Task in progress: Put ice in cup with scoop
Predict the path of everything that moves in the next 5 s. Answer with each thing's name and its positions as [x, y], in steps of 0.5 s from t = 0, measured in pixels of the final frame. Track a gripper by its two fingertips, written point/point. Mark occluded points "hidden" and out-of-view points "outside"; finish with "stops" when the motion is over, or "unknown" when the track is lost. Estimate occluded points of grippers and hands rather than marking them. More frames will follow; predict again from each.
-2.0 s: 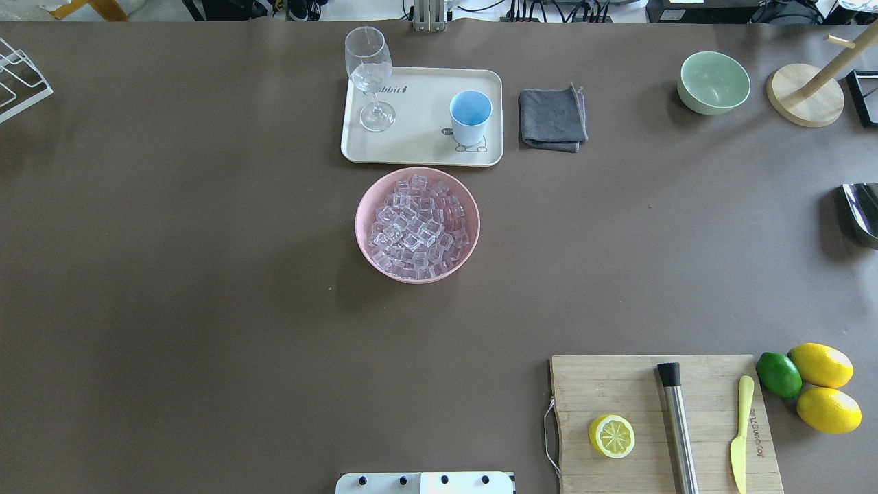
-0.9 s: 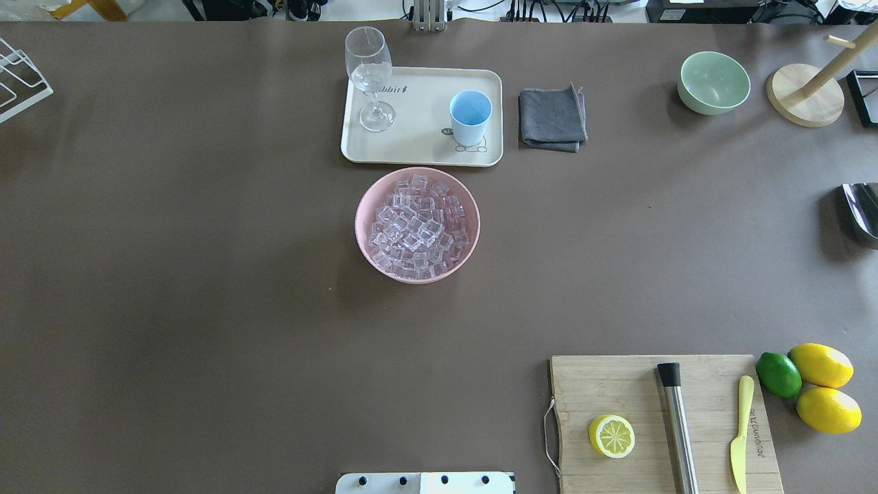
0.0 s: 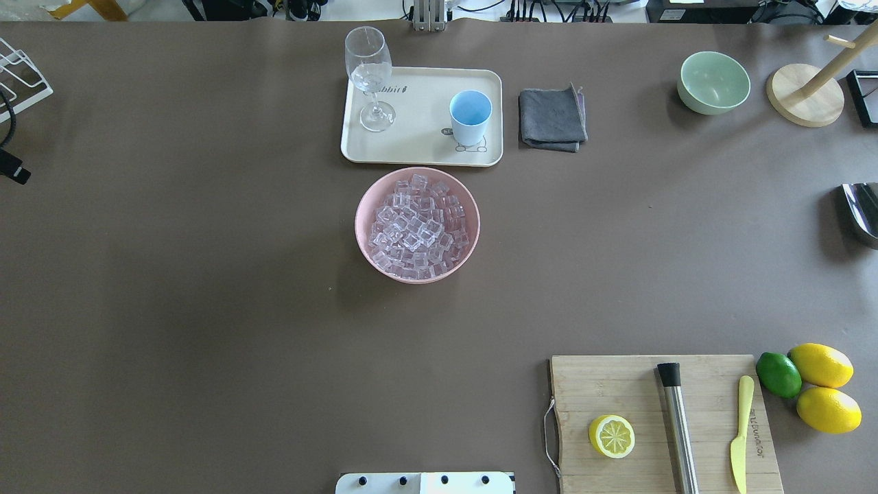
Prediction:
metal scoop: [867, 221] [867, 221] [867, 221] [867, 221] [867, 221] [867, 221] [860, 206] [826, 146] [777, 104] [685, 128] [606, 164]
robot's left gripper: [7, 168]/[52, 189] [59, 159]/[90, 196] [98, 154]/[122, 194] [157, 161]/[173, 204] [242, 189]/[248, 235] [294, 204]/[292, 251] [324, 199]/[317, 244] [345, 192]/[337, 235] [341, 197]/[334, 239] [352, 205]/[347, 248] [358, 209]/[353, 252]
robot's right gripper: outside outside outside outside outside outside [876, 273]/outside [848, 213]/[860, 211] [815, 173]/[826, 167] [741, 185]/[749, 175] [660, 200]/[667, 187]

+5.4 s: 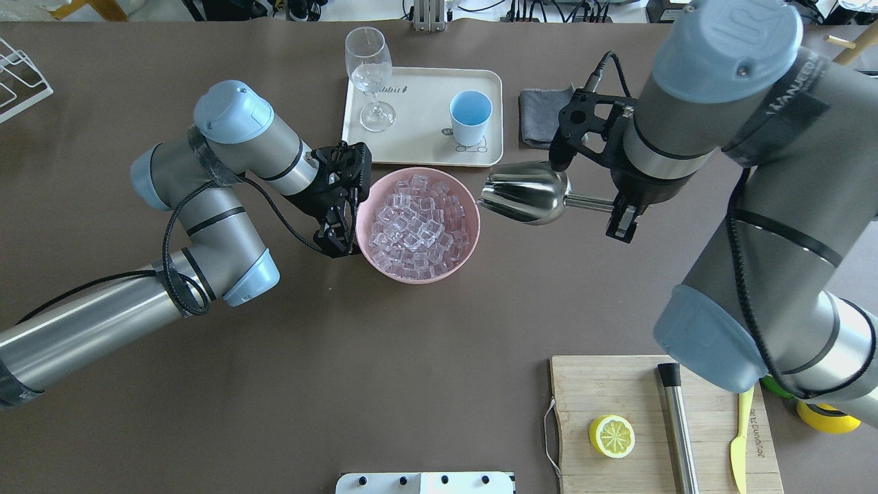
metal scoop: [538, 196] [483, 206] [448, 210] [445, 210] [444, 216] [443, 221] [441, 218] [439, 206] [438, 208] [437, 209] [440, 200]
robot's right gripper: [613, 225]/[618, 212] [541, 228]/[546, 214] [540, 232]/[545, 218] [561, 233]/[564, 218] [537, 241]/[540, 226] [514, 234]/[517, 220] [519, 238]/[524, 225] [519, 241]/[524, 229] [508, 244]/[514, 232] [495, 255]/[501, 244] [495, 257]/[502, 247]

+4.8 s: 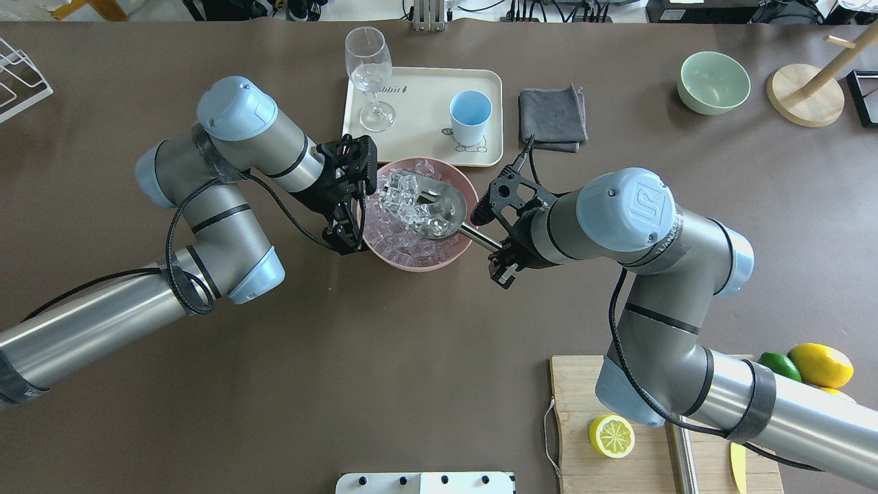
metal scoop: [436, 210] [453, 182] [501, 134] [536, 120] [540, 119] [531, 113] [529, 111] [548, 114] [632, 118] [740, 139] [833, 175]
robot's left gripper: [366, 207]/[365, 250] [367, 207]/[365, 251] [356, 206]/[354, 249] [329, 198]/[329, 240] [291, 173]/[301, 215] [222, 138]/[244, 179] [83, 109]/[123, 141] outside/[2, 149] outside outside outside
robot's right gripper: [492, 261]/[499, 251] [503, 245]/[510, 235] [554, 194]/[563, 186] [584, 181]/[593, 173] [592, 174]/[601, 165] [580, 152]/[589, 143] [581, 147]/[590, 138] [592, 144]/[600, 134] [681, 159]/[691, 151] [771, 195]/[784, 193] [858, 243]/[872, 241]

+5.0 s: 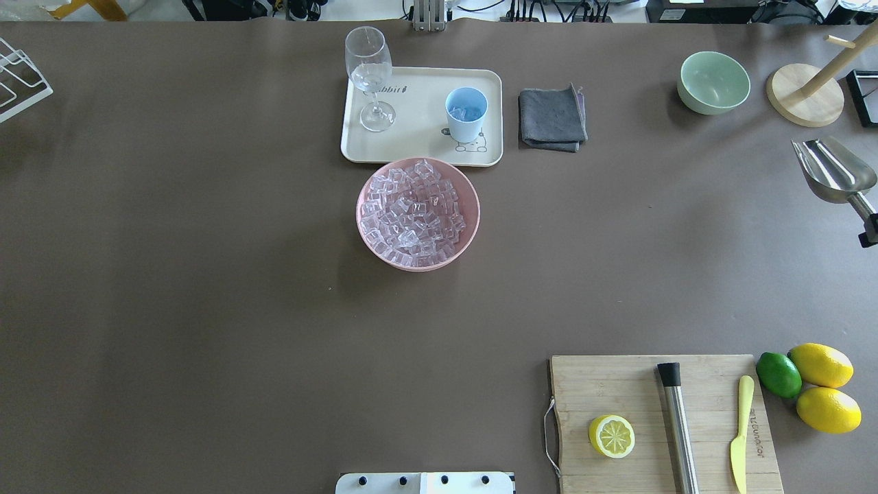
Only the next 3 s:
metal scoop: [840, 177] [855, 197] [855, 213] stops
robot's right gripper: [861, 245]/[875, 243] outside outside outside outside outside outside

